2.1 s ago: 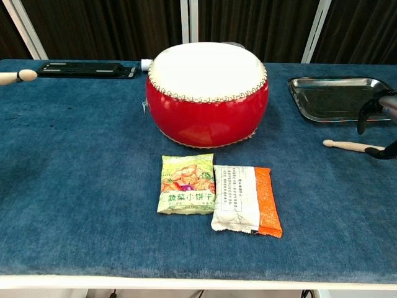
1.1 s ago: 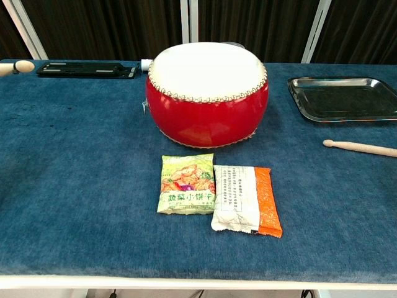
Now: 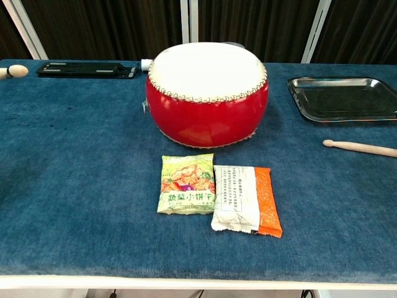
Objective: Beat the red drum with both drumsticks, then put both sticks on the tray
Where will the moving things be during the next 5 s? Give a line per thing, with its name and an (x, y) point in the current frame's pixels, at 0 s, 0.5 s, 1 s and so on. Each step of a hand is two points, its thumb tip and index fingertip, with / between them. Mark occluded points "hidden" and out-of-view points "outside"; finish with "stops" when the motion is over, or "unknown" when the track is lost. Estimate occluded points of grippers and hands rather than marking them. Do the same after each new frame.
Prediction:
wooden drumstick with black band: (2, 73) (2, 73) (2, 71) (2, 67) (2, 59) (2, 62) (2, 64) (1, 63) (0, 61) (0, 60) (7, 71)
plain wooden drumstick: (374, 150) (374, 150) (375, 145) (376, 138) (374, 112) (367, 103) (367, 112) (370, 115) (370, 121) (337, 115) (329, 88)
right robot hand: outside (377, 154)/(371, 140) (360, 148)/(355, 136) (355, 139)/(351, 127) (370, 93)/(357, 93) (388, 66)/(367, 73) (378, 71)/(367, 61) (347, 113)/(363, 109) (317, 143)/(352, 145) (323, 166)/(335, 159) (358, 122)/(363, 107)

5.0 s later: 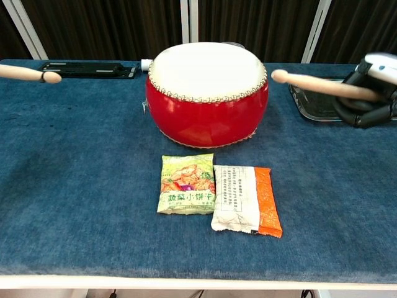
wooden drumstick with black band: (7, 71) (99, 42) (148, 38) (150, 30) (152, 39) (151, 35) (149, 47) (120, 1) (76, 5) (63, 2) (57, 2)
plain wooden drumstick: (329, 88) (306, 25) (282, 22) (280, 54) (276, 51) (271, 48) (268, 31) (294, 51) (368, 59) (359, 93) (352, 101)
left robot hand: outside (86, 50)/(72, 43) (127, 44)/(117, 38) (127, 35)/(116, 29) (130, 43)/(119, 36) (129, 39)/(118, 33) (126, 52)/(117, 47) (100, 8)/(84, 4) (62, 17)/(44, 13) (48, 13)/(30, 10) (43, 13)/(25, 10)
right robot hand: (358, 122)/(363, 107) (325, 36)/(338, 30) (307, 29)/(318, 23) (302, 58)/(312, 50) (299, 53)/(308, 45) (294, 49)/(304, 41) (291, 36)/(302, 28) (298, 57)/(307, 49) outside (385, 102)/(377, 92) (371, 110)/(361, 85)

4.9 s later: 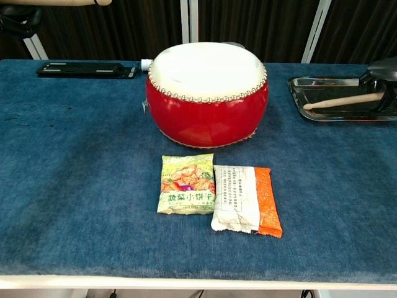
wooden drumstick with black band: (53, 0) (76, 11) (140, 18) (176, 24) (194, 22) (198, 22) (195, 20) (193, 15) (209, 16) (278, 25) (379, 30)
plain wooden drumstick: (352, 100) (355, 107) stops
left robot hand: (38, 11)/(20, 8) (61, 21)/(45, 16) (118, 29)/(106, 24) (150, 34)/(140, 29) (165, 33)/(156, 26) (168, 33)/(160, 26) (167, 32)/(160, 24) (157, 36)/(151, 21) (143, 38)/(139, 17) (107, 26)/(97, 2) (76, 27)/(63, 1)
right robot hand: (372, 112)/(362, 89) (368, 100)/(358, 71) (334, 60)/(314, 22) (259, 29)/(262, 15) (213, 30)/(224, 17) (196, 27)/(210, 15) (191, 24)/(195, 12) (210, 23)/(220, 12) (241, 23)/(252, 12) (287, 23)/(299, 9) outside

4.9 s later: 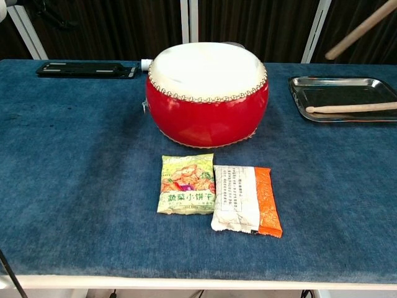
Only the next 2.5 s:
wooden drumstick with black band: (375, 19) (392, 66) (385, 70) (357, 80) (345, 99) (346, 99)
left robot hand: (78, 24)/(65, 0) (64, 38)/(50, 10) (46, 49)/(30, 29) (31, 57)/(31, 30) (19, 58)/(24, 17) outside

